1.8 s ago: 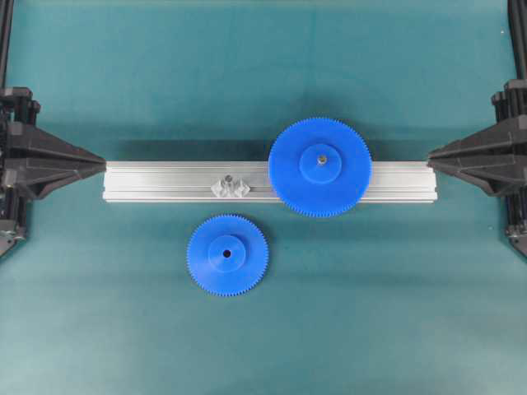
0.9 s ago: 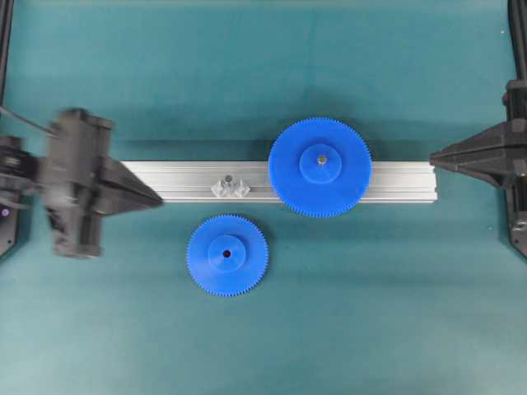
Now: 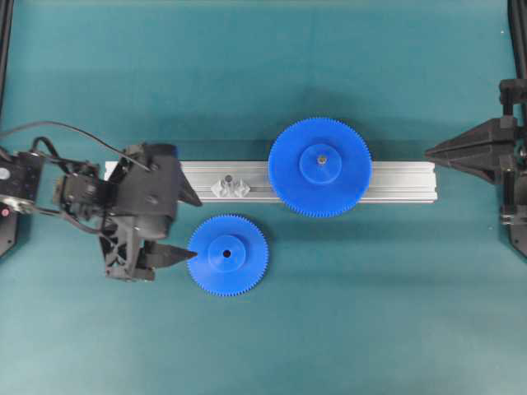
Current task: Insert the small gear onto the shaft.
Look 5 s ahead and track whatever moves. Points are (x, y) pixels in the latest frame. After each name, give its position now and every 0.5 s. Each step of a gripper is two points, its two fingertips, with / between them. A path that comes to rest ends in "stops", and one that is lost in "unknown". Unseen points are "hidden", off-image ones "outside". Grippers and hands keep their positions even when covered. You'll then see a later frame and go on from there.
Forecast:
small blue gear: (227, 255) (227, 255) (227, 255) (227, 255) (227, 255) (227, 255) (227, 255) (227, 255) (227, 255) (225, 249) (225, 222)
robot's left gripper: (203, 202)/(197, 261) (226, 228)/(218, 285) (234, 242)/(226, 296) (235, 228)/(230, 281) (236, 229)/(231, 281) (238, 230)/(233, 281) (239, 229)/(234, 280) (240, 230)/(236, 278) (239, 234)/(236, 275) (243, 225)/(239, 269) (240, 163)/(236, 214)

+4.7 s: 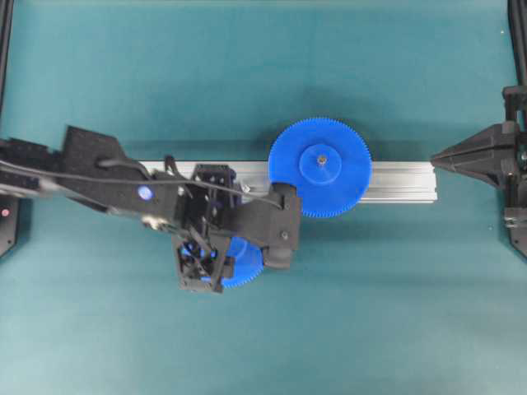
small blue gear: (224, 245) (226, 209) (229, 173) (228, 173) (229, 181) (231, 182) (231, 183) stops
robot's left gripper: (240, 217)/(235, 262) (237, 147)/(231, 200) (241, 133)/(236, 183) (238, 150)/(232, 195) (241, 155)/(235, 199) (242, 158)/(236, 202) (236, 151)/(230, 194) (237, 151)/(231, 194) (242, 145)/(236, 194) (243, 140)/(238, 190) (217, 132)/(213, 187)

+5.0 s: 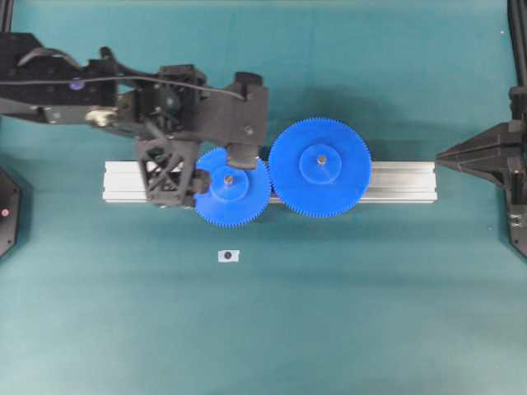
robot's left gripper: (217, 132)/(213, 186) (207, 149)/(204, 203) (192, 157)/(190, 214) (170, 168)/(166, 225) (146, 164)/(140, 223) (140, 163)/(134, 222) stops

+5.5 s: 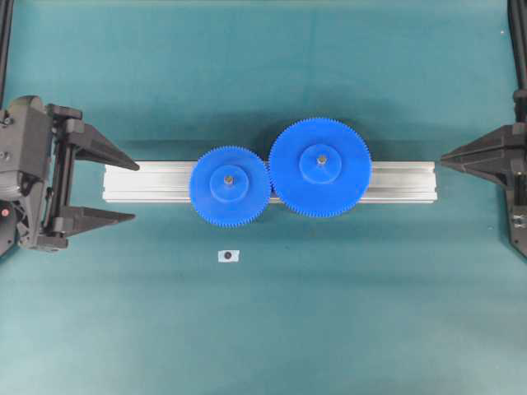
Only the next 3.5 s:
robot's left gripper: (139, 163)/(132, 222) (138, 164)/(132, 223) (137, 163)/(131, 222) (137, 165)/(131, 221) (131, 176)/(127, 207) (126, 175)/(122, 208) stops

